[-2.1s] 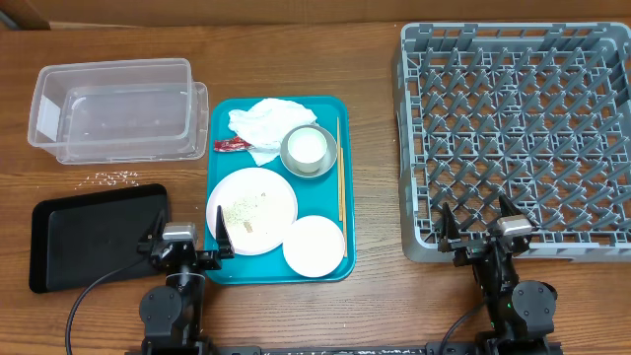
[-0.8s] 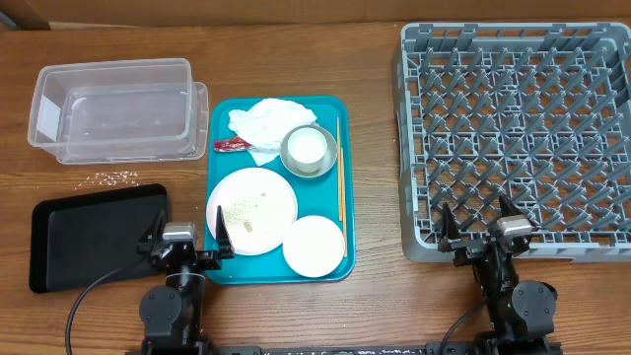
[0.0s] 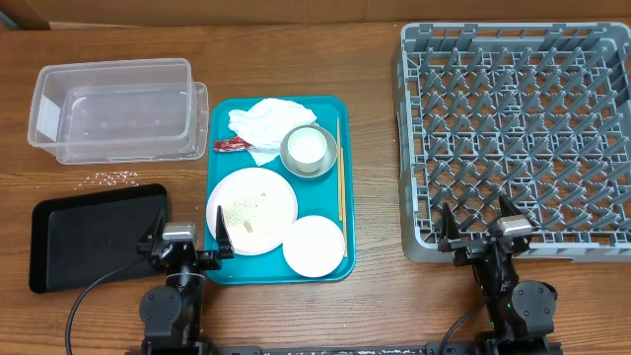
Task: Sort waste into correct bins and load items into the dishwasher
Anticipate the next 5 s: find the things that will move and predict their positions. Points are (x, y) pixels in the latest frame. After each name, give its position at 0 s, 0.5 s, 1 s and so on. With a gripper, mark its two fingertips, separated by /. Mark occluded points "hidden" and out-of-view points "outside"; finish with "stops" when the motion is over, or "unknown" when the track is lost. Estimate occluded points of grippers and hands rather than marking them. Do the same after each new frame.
crumpled white napkin: (269, 124) (269, 124) (269, 124) (269, 124) (269, 124) (269, 124) (269, 124) (269, 124) (269, 124) (271, 120) (274, 105)
red wrapper: (242, 143) (242, 143) (242, 143) (242, 143) hidden (242, 143) (242, 143) (242, 143) (242, 143) (245, 139) (246, 126)
robot's left gripper: (165, 210)/(218, 207) (165, 210)/(218, 207) (225, 207)/(256, 217) (220, 197)/(252, 218) (207, 138)/(256, 142) (233, 115)/(279, 110) (226, 73)/(278, 70) (249, 107)/(279, 104) (265, 133)/(277, 131) (270, 133)/(270, 133) (267, 118)/(267, 118)

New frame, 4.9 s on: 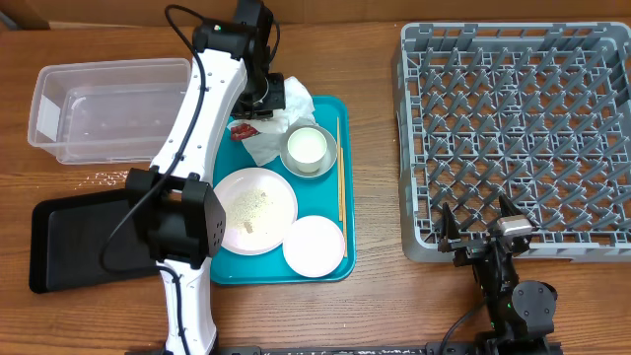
crumpled white napkin: (275, 106) (271, 102) (267, 126) (267, 124) (267, 125) (267, 126) (267, 128) (267, 128) (259, 115) (217, 85) (136, 90)
red wrapper: (247, 129) (241, 118) (243, 140) stops
robot's left gripper: (268, 115)/(268, 115) (257, 104)/(258, 104) (252, 135)/(257, 134) (258, 130)/(263, 129) (256, 130)/(265, 128) (257, 135)/(265, 134) (261, 140)/(261, 140) (262, 139)/(262, 139) (261, 127)/(261, 127) (205, 88)/(205, 88) (124, 95)/(124, 95)

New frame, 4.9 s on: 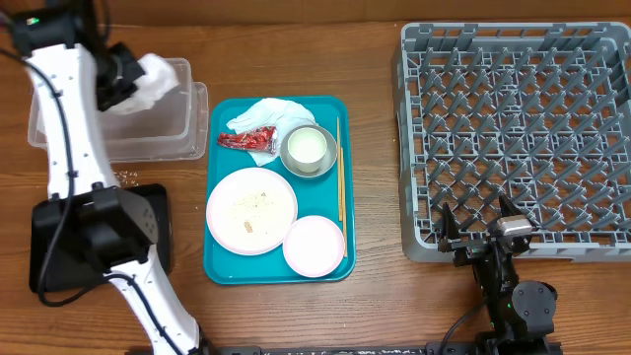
crumpled white napkin: (139, 85) (123, 109) (104, 118) stops
red wrapper: (247, 140) (247, 140) (247, 140) (247, 140) (247, 140) (247, 140) (248, 140) (249, 143) (248, 126) (225, 94) (193, 103)
robot's left gripper: (132, 94)/(132, 94) (120, 111)/(131, 103) (169, 104)/(180, 98) (249, 117)/(263, 113) (268, 136)/(283, 134) (258, 132)/(275, 129) (262, 137)/(281, 133) (271, 142)/(272, 142) (268, 123)/(269, 123) (238, 87)/(238, 87) (147, 77)/(159, 71)

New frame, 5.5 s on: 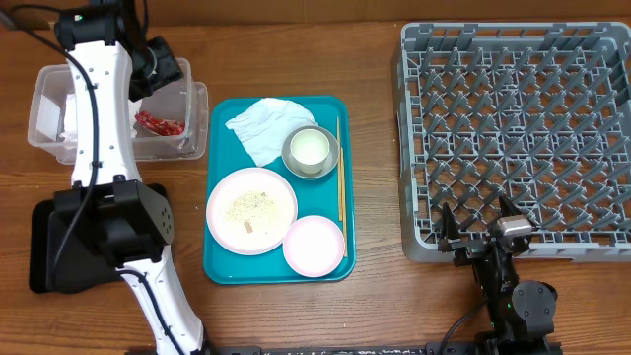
thin white napkin: (270, 130) (270, 130) (270, 130) (272, 130) (251, 112) (217, 81) (185, 71) (158, 93) (132, 116) (126, 118) hidden
robot's left gripper: (158, 89)/(182, 76) (240, 96)/(267, 90) (248, 119)/(275, 118) (246, 130)/(273, 131) (256, 133)/(263, 134) (246, 73)/(247, 73) (137, 91)/(137, 91) (117, 108)/(131, 82) (142, 100)/(165, 71) (159, 112)/(193, 89) (209, 154)/(251, 143)

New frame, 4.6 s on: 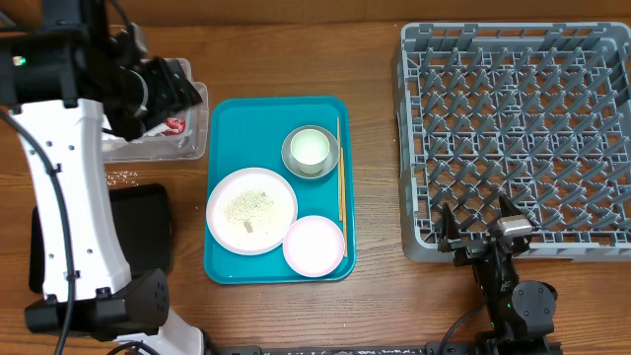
robot's left gripper: (170, 122)/(203, 103) (208, 167)/(251, 157) (219, 194)/(258, 182) (294, 213)/(324, 216) (296, 193)/(345, 202) (291, 149)/(343, 155) (283, 153)/(335, 159) (293, 181)/(318, 185) (308, 186)/(308, 186) (280, 181)/(330, 188) (210, 184)/(260, 175)

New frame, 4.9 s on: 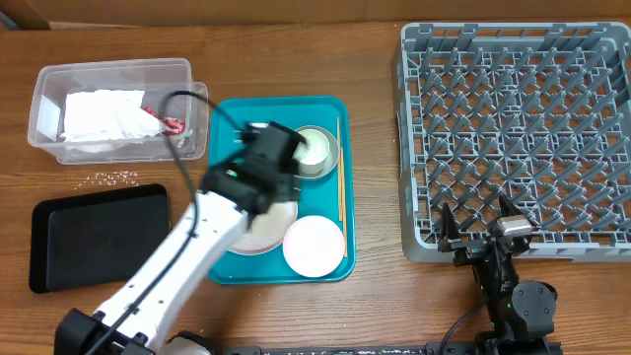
robot's left gripper: (233, 180)/(283, 177) (155, 210)/(202, 186) (137, 221)/(181, 192) (150, 229)/(191, 196) (166, 223)/(204, 188) stops
robot's right gripper: (445, 205)/(498, 197) (445, 205)/(498, 196) (445, 205)/(498, 197) (445, 205)/(498, 197) (399, 245)/(437, 208) (392, 283)/(421, 226) (388, 309)/(407, 248) (399, 280)/(431, 222) (450, 246)/(501, 202) (459, 187)/(511, 148) (400, 170)/(423, 136)

